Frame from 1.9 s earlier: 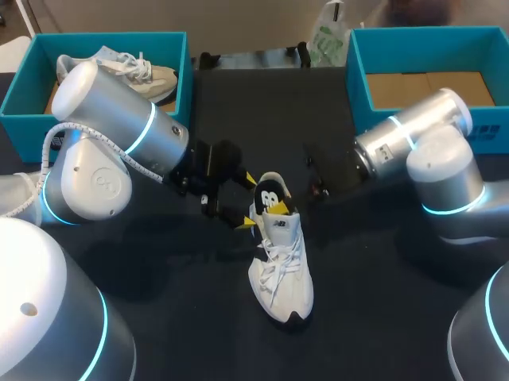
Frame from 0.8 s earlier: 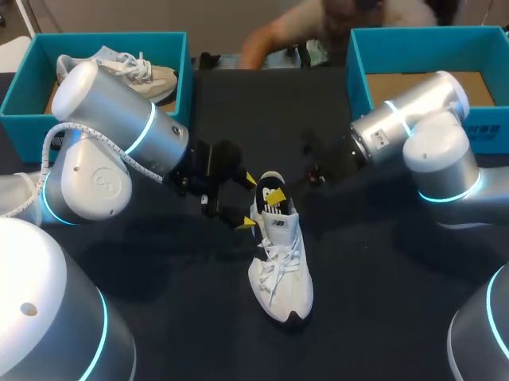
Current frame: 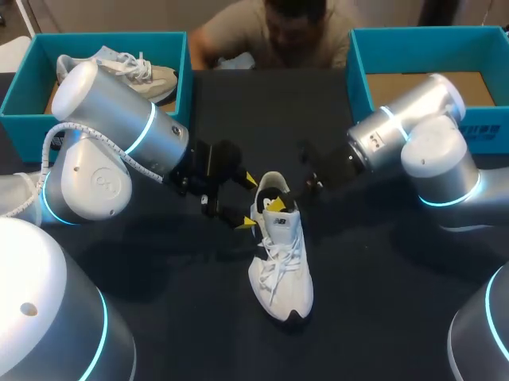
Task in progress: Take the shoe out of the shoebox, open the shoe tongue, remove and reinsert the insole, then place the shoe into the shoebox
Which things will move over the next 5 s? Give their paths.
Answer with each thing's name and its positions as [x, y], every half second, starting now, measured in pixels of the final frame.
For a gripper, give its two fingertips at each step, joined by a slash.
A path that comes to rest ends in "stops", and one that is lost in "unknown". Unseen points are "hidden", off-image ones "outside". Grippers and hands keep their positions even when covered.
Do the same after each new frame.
robot's left gripper: [253, 190]/[252, 224] [253, 190]/[252, 224] [253, 190]/[252, 224] [253, 190]/[252, 224] [253, 190]/[252, 224] [253, 190]/[252, 224] [245, 183]/[241, 218] [216, 166]/[208, 202] [196, 143]/[188, 181] [191, 137]/[184, 175] [191, 137]/[183, 175]
robot's right gripper: [268, 213]/[269, 213] [266, 206]/[269, 205] [262, 194]/[265, 192] [265, 175]/[268, 172] [282, 164]/[286, 162] [292, 160]/[292, 160] [294, 161]/[294, 161] [284, 174]/[284, 174] [278, 189]/[278, 189] [279, 203]/[279, 203] [281, 214]/[281, 214]

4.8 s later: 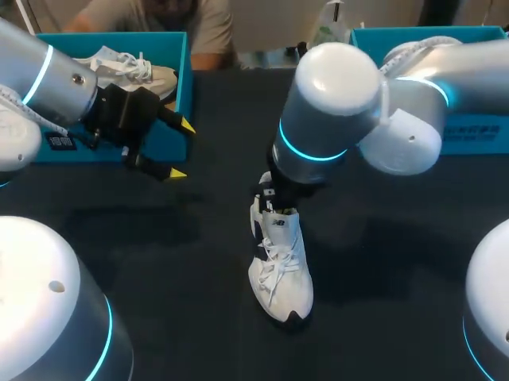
robot's right gripper: [279, 211]/[279, 211] [280, 215]/[280, 215] [280, 221]/[280, 221] [282, 204]/[282, 204] [277, 205]/[277, 205] [275, 211]/[275, 211] [278, 213]/[278, 213] [280, 219]/[280, 219] [263, 224]/[289, 222] [254, 226]/[296, 223] [255, 235]/[298, 232]

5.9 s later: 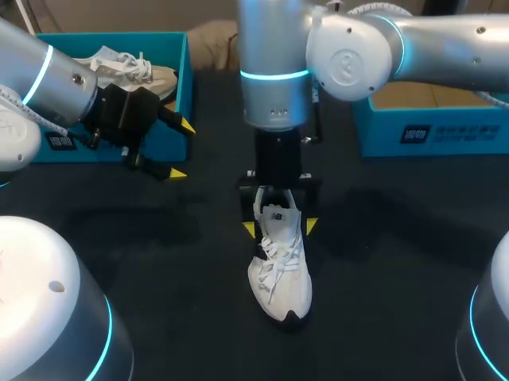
robot's right gripper: [256, 237]/[304, 234] [271, 236]/[288, 235] [273, 229]/[290, 228] [277, 226]/[290, 225] [279, 221]/[292, 219] [279, 200]/[295, 192] [276, 191]/[294, 167] [277, 196]/[292, 160] [275, 193]/[280, 157] [276, 198]/[278, 164] [276, 195]/[276, 182]

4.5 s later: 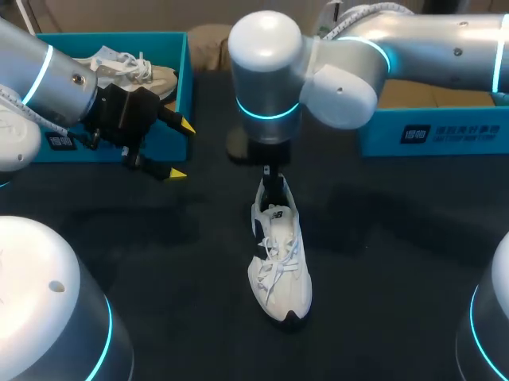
white sneaker: [280, 250] [277, 246] [274, 242] [289, 211] [291, 184] [295, 180] [340, 152] [396, 120] [431, 103] [448, 94] [457, 90]
robot's right gripper: [276, 198]/[277, 165] [276, 195]/[276, 183] [277, 188]/[278, 183] [281, 154]/[281, 149] [283, 117]/[283, 111] [285, 116]/[285, 110] [321, 93]/[320, 87] [379, 69]/[378, 64] [422, 50]/[421, 45] [428, 49]/[428, 44] [433, 46]/[432, 41]

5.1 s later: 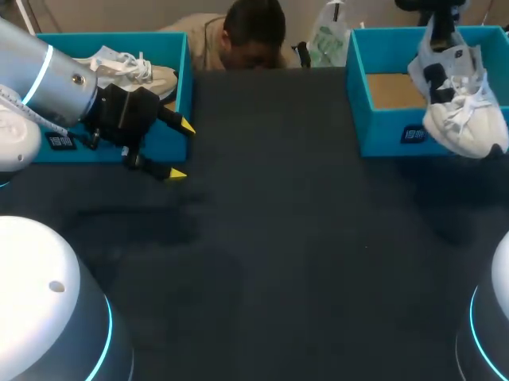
white sneaker: [458, 89] [495, 70] [507, 67] [507, 70] [495, 71] [473, 67] [464, 54] [462, 60] [456, 66] [451, 78] [447, 88]
robot's right gripper: [437, 43]/[436, 38] [473, 31]/[472, 26] [507, 33]/[506, 28] outside outside outside outside outside outside outside outside

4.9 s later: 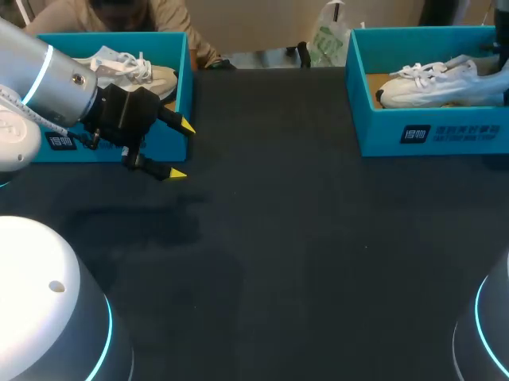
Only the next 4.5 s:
white sneaker: [447, 87] [447, 92] [446, 98] [446, 103] [443, 107] stops
robot's left gripper: [191, 137]/[183, 175] [191, 137]/[183, 175] [191, 137]/[183, 175] [191, 137]/[183, 175] [191, 137]/[183, 175] [191, 137]/[183, 175] [191, 137]/[183, 175] [191, 137]/[183, 175] [191, 137]/[183, 175] [180, 119]/[164, 159]
robot's right gripper: outside outside outside outside outside [507, 118]/outside [497, 114]/outside [491, 100]/outside [480, 91]/outside [478, 91]/outside

